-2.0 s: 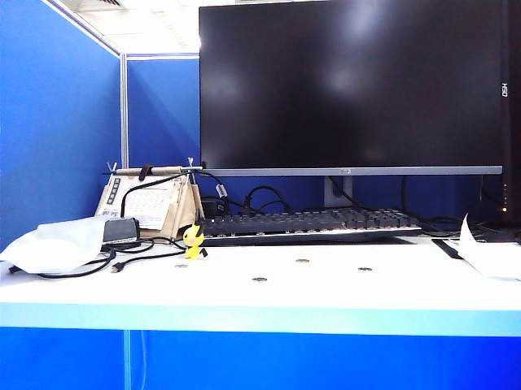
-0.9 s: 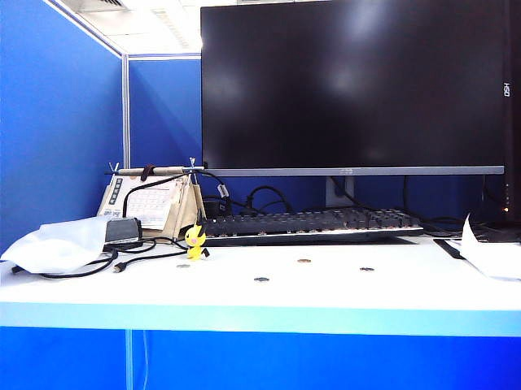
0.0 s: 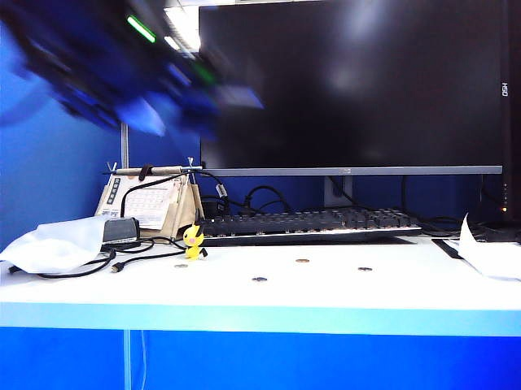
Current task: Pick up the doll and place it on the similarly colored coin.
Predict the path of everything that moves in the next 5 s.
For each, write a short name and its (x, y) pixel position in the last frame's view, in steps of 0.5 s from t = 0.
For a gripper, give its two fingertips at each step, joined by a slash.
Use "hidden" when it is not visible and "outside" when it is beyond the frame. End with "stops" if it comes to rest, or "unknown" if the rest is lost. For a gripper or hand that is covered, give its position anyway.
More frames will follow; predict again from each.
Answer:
robot's left gripper: (163, 123)/(201, 129) (233, 143)/(271, 142) (191, 143)/(230, 140) (220, 157)/(275, 150) (160, 181)/(218, 178) (183, 198)/(238, 192) (183, 198)/(238, 198) (169, 210)/(224, 206) (183, 204)/(235, 200) (178, 226)/(230, 221) (178, 233)/(228, 226)

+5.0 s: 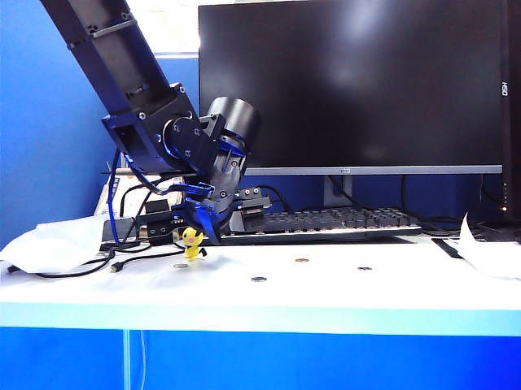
small yellow doll with black ears: (194, 241) (205, 245) (212, 246) (214, 246) (219, 246) (205, 248) stops
robot's left gripper: (178, 233)/(228, 226) (178, 238)/(228, 232) (194, 232)/(242, 227) (195, 249)/(242, 247) (209, 230)/(254, 236) (179, 241)/(227, 251) (184, 206)/(231, 214) (159, 222)/(206, 228) (196, 215)/(241, 196) (189, 234)/(233, 211) (192, 259)/(233, 233)

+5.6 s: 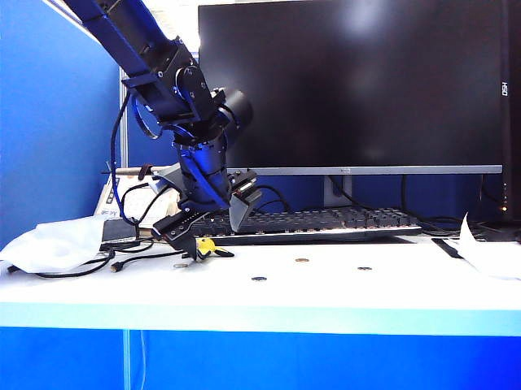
small yellow doll with black ears: (203, 248) (203, 248) (203, 248) (208, 247) (215, 247) (228, 230) (272, 221) (303, 216) (304, 241) (303, 245) (309, 245)
robot's left gripper: (194, 258)/(234, 231) (171, 259)/(214, 237) (185, 261)/(226, 236) (203, 259)/(221, 247) (211, 256)/(224, 249) (222, 235)/(233, 231) (274, 226)/(286, 222) (298, 215)/(309, 210) (300, 249)/(311, 244) (299, 249)/(310, 244) (303, 249)/(314, 244)

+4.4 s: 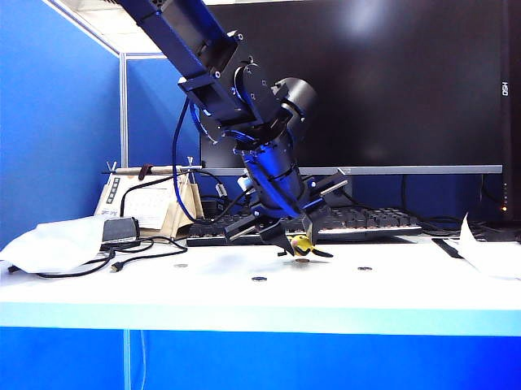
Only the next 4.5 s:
small yellow doll with black ears: (302, 245) (307, 245) (309, 246) (314, 251) stops
robot's left gripper: (297, 250)/(308, 245) (301, 248)/(312, 242) (303, 253)/(318, 244) (305, 255)/(326, 243) (286, 222)/(319, 206) (198, 73)/(238, 68) outside outside outside outside

